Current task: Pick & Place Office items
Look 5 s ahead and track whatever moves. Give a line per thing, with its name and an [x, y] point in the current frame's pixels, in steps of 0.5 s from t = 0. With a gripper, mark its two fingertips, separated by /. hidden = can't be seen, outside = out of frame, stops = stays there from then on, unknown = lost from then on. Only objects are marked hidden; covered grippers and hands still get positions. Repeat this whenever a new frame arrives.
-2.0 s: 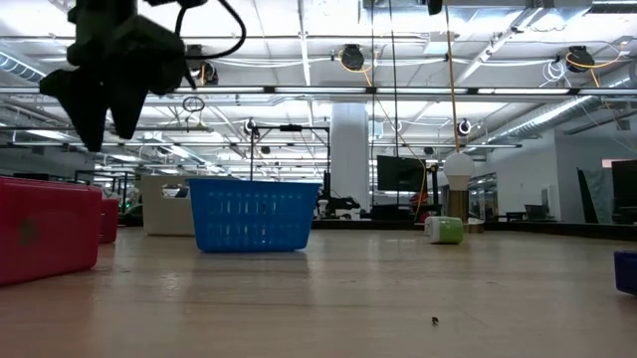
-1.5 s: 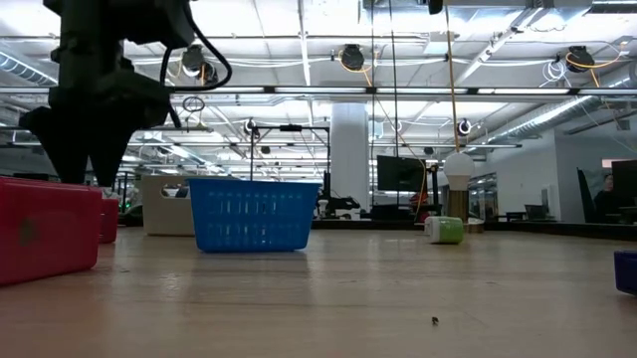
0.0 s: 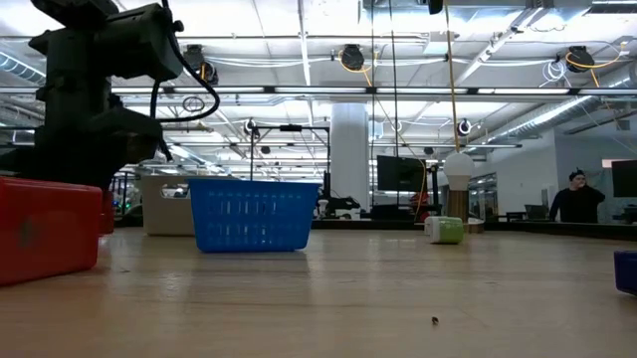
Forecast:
small red container: [98, 213] [144, 144] [190, 75] [210, 87] [224, 119] [234, 151] [233, 169] hidden hidden hidden hidden
robot's left gripper: [71, 233]/[86, 230] [141, 163]/[153, 156] [204, 81]/[215, 75] [203, 104]/[213, 102] [220, 118]/[229, 116] [244, 164]/[253, 163] [220, 191]/[229, 191] [223, 192]/[232, 193] [221, 192]/[235, 193] [220, 178]/[230, 178] [242, 105]/[253, 98]

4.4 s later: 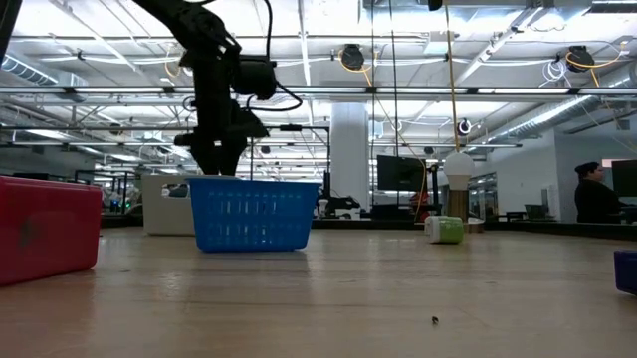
robot's left gripper: [217, 186]/[229, 186] [242, 121]/[253, 117] [228, 51]/[240, 38] [186, 47]/[197, 36] [126, 40]/[147, 28] [64, 22]/[94, 12] outside outside outside outside outside

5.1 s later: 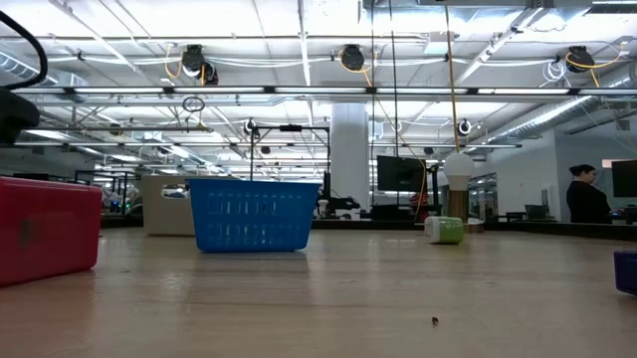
black rectangular item: hidden hidden hidden [44, 145] [136, 107] [189, 108] [212, 140] [254, 189] [250, 197] [250, 210] [251, 222]
robot's left gripper: outside outside outside [44, 140]/[53, 135] [143, 103]/[148, 97] [192, 97]/[196, 93] [214, 141]/[217, 137] [248, 179]/[251, 176] [251, 188]/[255, 186] [248, 191]/[258, 184] [247, 191]/[259, 181]

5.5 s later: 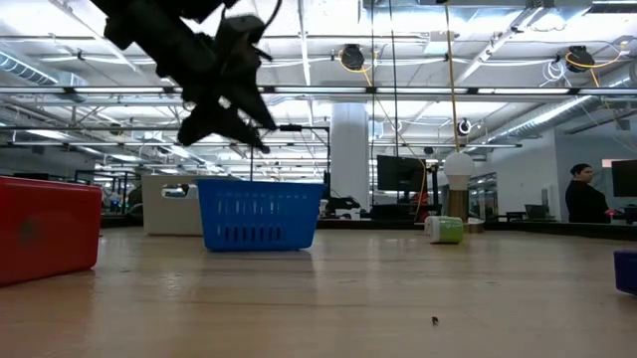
robot's left gripper: [269, 146]/[279, 130] [262, 55]/[268, 32] [269, 1]/outside outside outside outside stops
robot's right gripper: outside outside outside/[392, 27] [400, 36]/[397, 65] [411, 88]/[403, 100] [433, 116]/[414, 124] [442, 137]/[418, 150] [455, 178]/[438, 190] [449, 193]/[437, 203] [448, 203]/[435, 211] [445, 209]/[432, 215]

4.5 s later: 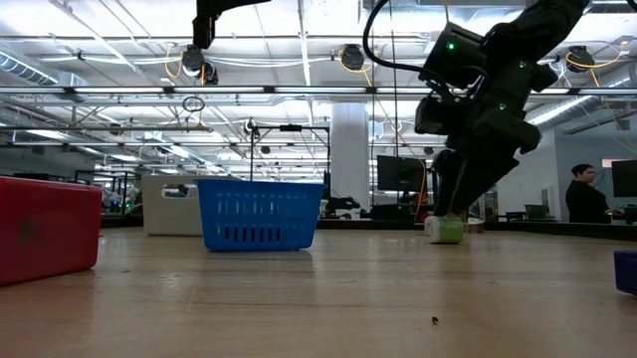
green bottle with white cap: [444, 230] [444, 230] [443, 230] [443, 230] [442, 230] [424, 210] [393, 140] [398, 57] [397, 10] hidden hidden
robot's left gripper: outside outside outside outside outside outside outside outside outside [278, 9]/outside [319, 7]/outside
robot's right gripper: [448, 203]/[435, 211] [445, 209]/[432, 215] [443, 233]/[429, 236] [436, 232]/[427, 235] [432, 231]/[429, 234] [413, 209]/[410, 214] [379, 132]/[380, 141] [388, 43]/[389, 56] outside/[381, 9] outside outside

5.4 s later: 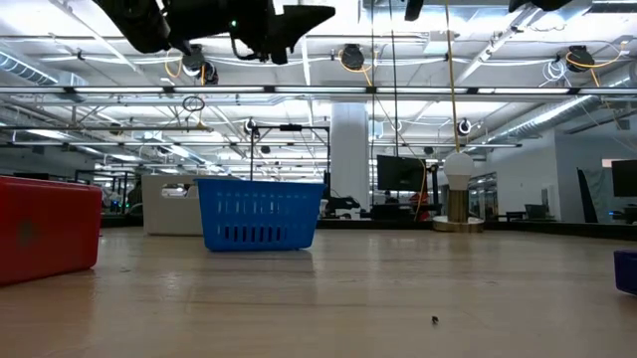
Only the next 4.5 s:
robot's left gripper: [334, 10]/outside [336, 10]/outside [338, 10]/outside [338, 8]/outside outside outside outside [339, 9]/outside [338, 0]/outside outside

